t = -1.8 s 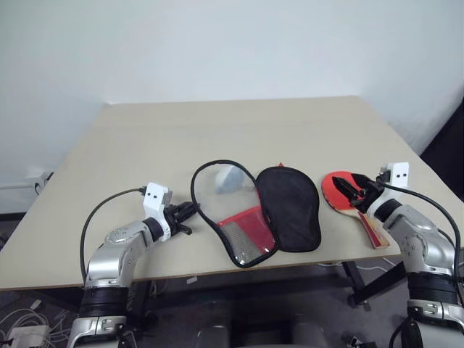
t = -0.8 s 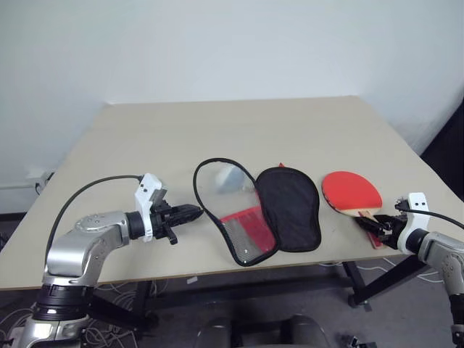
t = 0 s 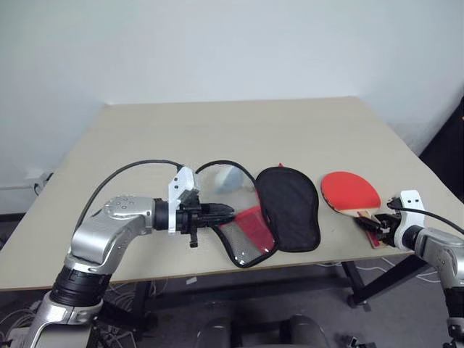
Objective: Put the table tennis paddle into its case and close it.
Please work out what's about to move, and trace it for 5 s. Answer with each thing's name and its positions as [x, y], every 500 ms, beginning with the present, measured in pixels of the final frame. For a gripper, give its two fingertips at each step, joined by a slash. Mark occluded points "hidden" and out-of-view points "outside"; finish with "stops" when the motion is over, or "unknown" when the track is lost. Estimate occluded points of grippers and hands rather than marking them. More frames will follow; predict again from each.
red table tennis paddle: [354, 202] [351, 200] [349, 199] [354, 180] [327, 174] [292, 189] [288, 194] [290, 197] stops
left gripper: [236, 217]/[234, 210] [239, 226]/[235, 209] [239, 227]/[235, 210] [239, 226]/[234, 209] [239, 221]/[233, 205] [240, 218]/[234, 203] [239, 217]/[234, 203] [238, 217]/[233, 203] [236, 214]/[231, 200] [219, 197]/[207, 184] [198, 191]/[188, 184]
right gripper: [354, 218]/[372, 215] [352, 218]/[367, 215] [352, 217]/[366, 214] [357, 201]/[369, 198] [331, 194]/[342, 191] [292, 205]/[303, 201] [286, 210]/[296, 205] [286, 214]/[296, 209] [280, 204]/[299, 201] [283, 179]/[309, 178] [298, 161]/[324, 162]

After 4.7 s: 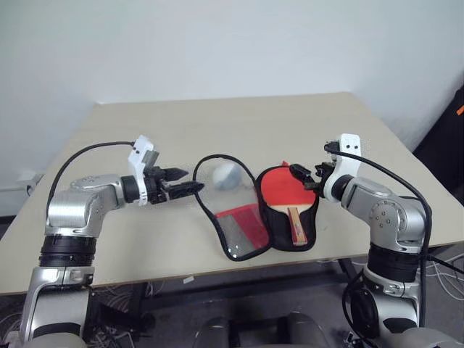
red and black paddle case: [255, 207] [255, 207] [274, 201] [286, 206] [289, 207] [292, 207] [297, 207] stops
blue and white plush zipper charm: [227, 175] [227, 175] [228, 176] [228, 176] [228, 176] [231, 178] [234, 179] stops
left gripper: [205, 186]/[188, 173] [192, 196]/[188, 194] [243, 199]/[241, 191] [264, 200]/[260, 197] [275, 208]/[271, 207] [286, 213]/[278, 217] [300, 217]/[282, 227] [295, 220]/[285, 227] [287, 223]/[283, 226] [282, 220]/[279, 224] [297, 208]/[279, 223]
right gripper: [290, 166]/[316, 167] [304, 156]/[331, 157] [320, 149]/[347, 153] [345, 132]/[370, 143] [347, 134]/[371, 147] [349, 137]/[371, 150] [352, 139]/[372, 153] [354, 141]/[374, 154] [355, 142]/[374, 155] [351, 143]/[370, 157] [352, 146]/[371, 159]

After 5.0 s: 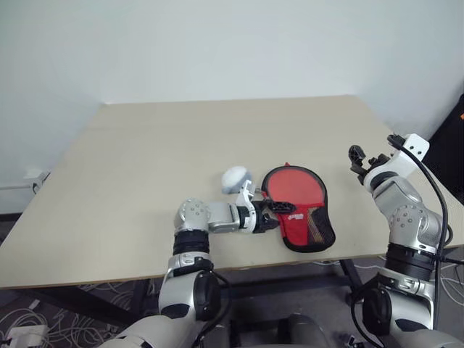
red table tennis paddle: [297, 200] [298, 200] [298, 201] [300, 209] [301, 222] [299, 231] stops
red and black paddle case: [297, 207] [299, 207] [299, 209] [301, 217] [303, 230] [299, 241] stops
blue and white plush zipper charm: [236, 180] [236, 180] [237, 180] [239, 183] [242, 190] [244, 194] [244, 194] [244, 194] [245, 195] [246, 194] [248, 193]
left gripper: [297, 208]/[279, 223] [297, 215]/[288, 223] [296, 223]/[291, 226] [296, 233]/[291, 236] [298, 248]/[292, 250] [293, 260]/[288, 262] [292, 248]/[273, 254] [249, 215]/[244, 216] [247, 186]/[242, 188] [254, 193]/[248, 192] [258, 194]/[252, 191]
right gripper: [352, 146]/[371, 159] [354, 147]/[372, 160] [354, 147]/[371, 161] [349, 149]/[367, 162] [344, 149]/[362, 162] [342, 149]/[360, 162] [337, 156]/[355, 167] [297, 181]/[321, 179] [288, 197]/[302, 194] [289, 206]/[299, 203] [291, 206]/[300, 203]

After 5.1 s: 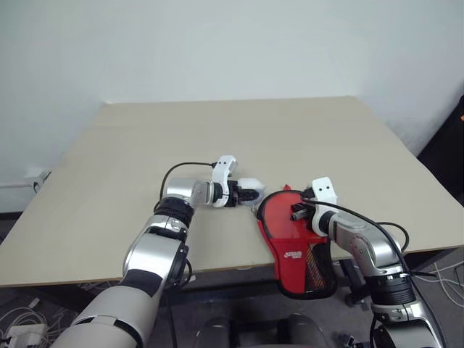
blue and white plush zipper charm: [249, 192] [252, 187] [265, 177] [282, 167] [294, 167] [300, 170] [303, 179] [303, 191] stops
left gripper: [259, 194]/[253, 191] [259, 189]/[254, 181] [271, 180]/[264, 172] [288, 171]/[280, 163] [300, 172]/[292, 163] [306, 176]/[298, 166] [312, 184]/[301, 172] [314, 192]/[300, 176] [289, 177]/[275, 162] [274, 213]/[270, 192] [307, 229]/[302, 212]
right gripper: [291, 207]/[300, 204] [288, 210]/[297, 206] [285, 212]/[295, 208] [284, 215]/[294, 210] [286, 217]/[296, 211] [285, 217]/[295, 211] [283, 214]/[293, 209] [280, 208]/[289, 205] [282, 208]/[291, 204] [305, 169]/[319, 164] [304, 173]/[319, 171]

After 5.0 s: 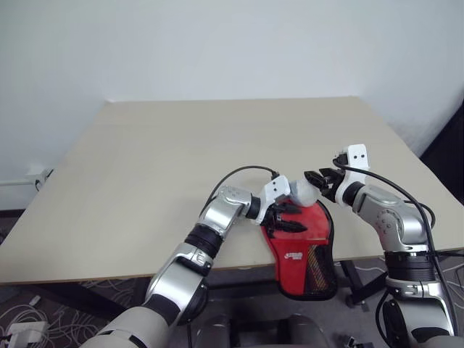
red table tennis paddle: [299, 234] [299, 234] [299, 234] [299, 234] [301, 235] [304, 237] [309, 238] [310, 239] stops
red and black paddle case: [300, 244] [300, 244] [300, 244] [300, 244] [302, 244] [306, 245] [310, 246] [312, 247] stops
blue and white plush zipper charm: [304, 193] [302, 196] [302, 192] [303, 186] [315, 185] [351, 199] [382, 231] [386, 275] [389, 294] [392, 296] [368, 304]
left gripper: [307, 228]/[302, 211] [306, 233]/[302, 221] [309, 231]/[304, 219] [310, 228]/[305, 217] [313, 228]/[307, 216] [317, 229]/[310, 217] [319, 230]/[313, 218] stops
right gripper: [304, 173]/[320, 170] [292, 184]/[312, 183] [294, 186]/[310, 183] [297, 184]/[309, 179] [311, 182]/[322, 179] [346, 194]/[358, 190] [373, 226]/[389, 218] [378, 274]/[392, 259] [383, 297]/[392, 274] [386, 302]/[392, 270] [389, 304]/[389, 265]

